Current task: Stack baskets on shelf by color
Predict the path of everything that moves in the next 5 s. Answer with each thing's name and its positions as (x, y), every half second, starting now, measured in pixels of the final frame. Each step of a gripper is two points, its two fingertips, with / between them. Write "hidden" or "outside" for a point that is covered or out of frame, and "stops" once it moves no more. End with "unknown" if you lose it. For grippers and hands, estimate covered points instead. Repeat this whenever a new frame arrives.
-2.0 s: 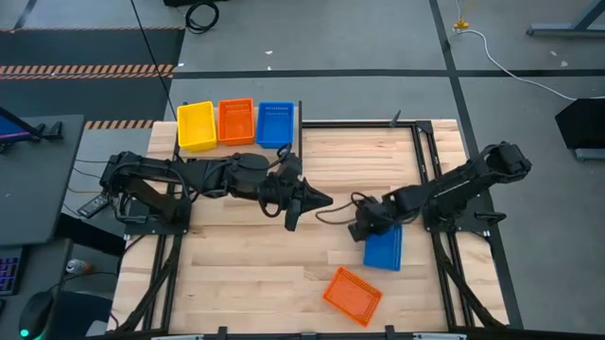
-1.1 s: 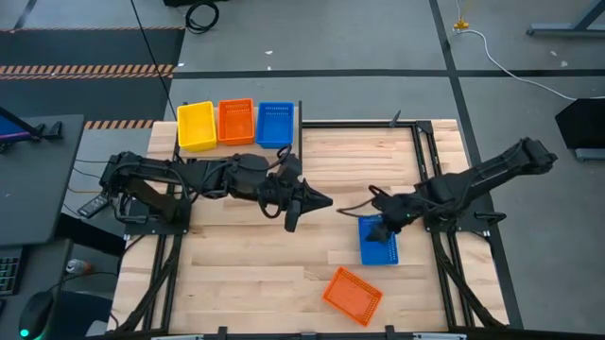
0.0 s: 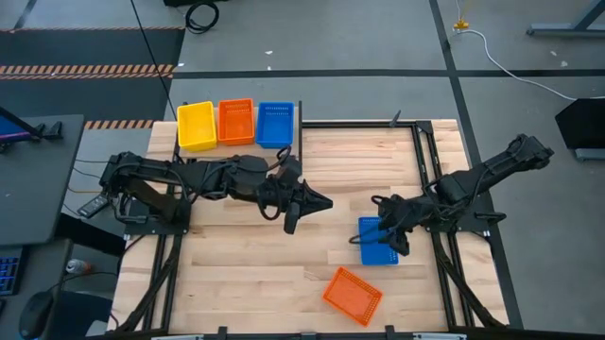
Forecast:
robot's left gripper: (333, 204)/(333, 206) (329, 218)/(330, 224) (330, 228)/(331, 240) (339, 221)/(342, 229) (346, 239)/(349, 246) (365, 237)/(368, 247) (374, 254)/(379, 265) (377, 260)/(381, 270) (381, 256)/(385, 266) (382, 257)/(386, 267) (378, 252)/(383, 261)
robot's right gripper: (377, 242)/(378, 230) (388, 262)/(388, 250) (395, 273)/(396, 262) (398, 269)/(398, 256) (392, 266)/(391, 253) (392, 263)/(392, 250) (397, 262)/(397, 250) stops

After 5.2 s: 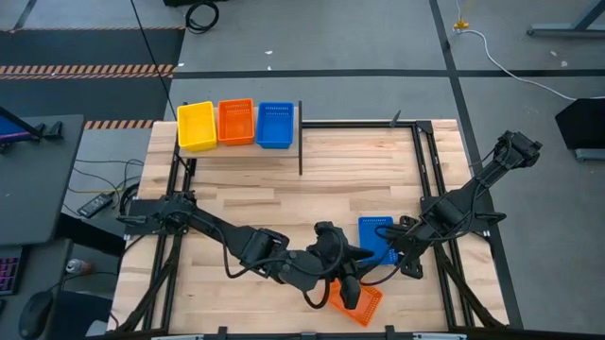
robot's left gripper: (374, 254)/(379, 262) (373, 254)/(378, 263) (373, 253)/(378, 262) (375, 252)/(380, 261) (378, 262)/(382, 270) (353, 274)/(359, 281) (350, 273)/(357, 280) (353, 280)/(359, 285) (334, 280)/(340, 285) (343, 276)/(349, 280) (342, 277)/(349, 282)

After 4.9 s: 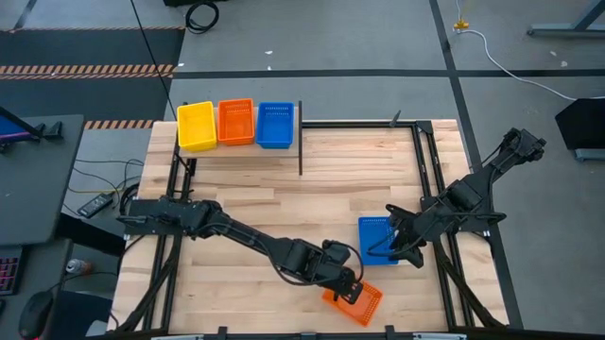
orange plastic basket: (353, 296) (353, 296) (353, 296) (349, 293) (327, 287) (307, 277) (294, 266) (297, 265) (298, 265) (298, 267) (293, 254)
robot's left gripper: (343, 276)/(349, 281) (338, 278)/(345, 284) (345, 284)/(351, 291) (335, 289)/(342, 295) (310, 275)/(316, 281) (290, 247)/(294, 254) (307, 281)/(312, 289) (312, 281)/(319, 293) (312, 285)/(319, 296) (312, 282)/(317, 290) (315, 278)/(315, 279)

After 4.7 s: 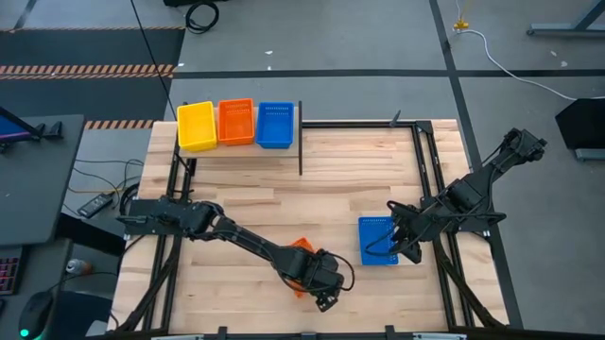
orange plastic basket: (298, 267) (289, 245) (282, 199) (269, 144) (243, 110) (235, 110) (236, 115) (236, 121) stops
robot's left gripper: (318, 286)/(318, 287) (309, 265)/(309, 265) (295, 225)/(295, 225) (286, 174)/(286, 174) (259, 134)/(259, 134) (239, 129)/(239, 130) (240, 133)/(240, 133) (241, 133)/(241, 134) (242, 139)/(242, 143) (238, 136)/(238, 141) (232, 132)/(233, 138)
robot's right gripper: (390, 252)/(392, 241) (389, 248)/(391, 237) (383, 241)/(386, 231) (377, 231)/(382, 222) (367, 218)/(373, 212) (361, 211)/(367, 206) stops

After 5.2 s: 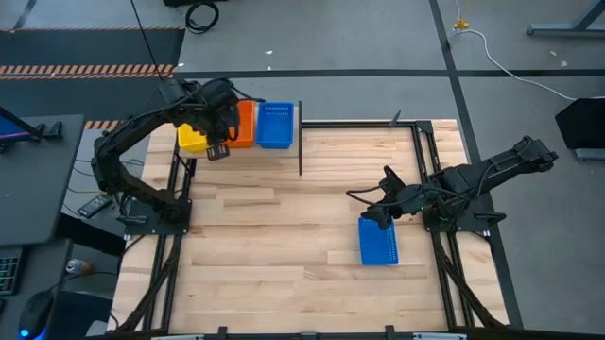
robot's left gripper: (224, 130)/(226, 137) (205, 134)/(211, 147) (200, 149)/(203, 161) (196, 147)/(198, 153) (193, 147)/(193, 148) (187, 145)/(187, 145) (192, 150)/(193, 151) (191, 153)/(193, 157) (194, 142)/(199, 147) (218, 137)/(221, 141) (264, 176)/(265, 182)
robot's right gripper: (362, 215)/(368, 210) (362, 215)/(368, 210) (362, 217)/(368, 212) (362, 217)/(368, 212) (364, 217)/(370, 211) (363, 216)/(370, 212) (364, 223)/(369, 218) (349, 209)/(349, 204) (351, 216)/(355, 211) (354, 234)/(359, 226) (383, 256)/(386, 246)

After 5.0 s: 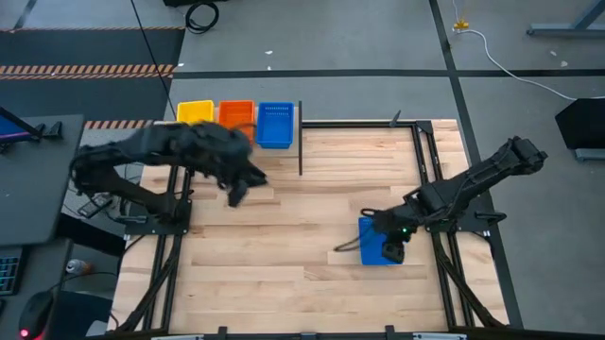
blue plastic basket: (378, 241) (378, 241) (378, 241) (378, 243) (378, 240) (366, 230) (337, 195) (313, 150) (297, 127) (287, 113) (285, 111)
robot's left gripper: (264, 176)/(265, 182) (312, 226)/(312, 233) (315, 237)/(315, 244) (311, 249)/(311, 257) (312, 244)/(314, 250) (314, 248)/(316, 252) (305, 235)/(306, 237) (276, 192)/(276, 193) (272, 164)/(272, 165) stops
robot's right gripper: (383, 256)/(386, 246) (399, 269)/(400, 257) (386, 273)/(387, 260) (378, 280)/(382, 266) (379, 275)/(382, 260) (375, 258)/(375, 258) (336, 225)/(336, 225) (306, 169)/(306, 169) (296, 134)/(296, 134) (286, 136)/(286, 135) (283, 134)/(283, 133)

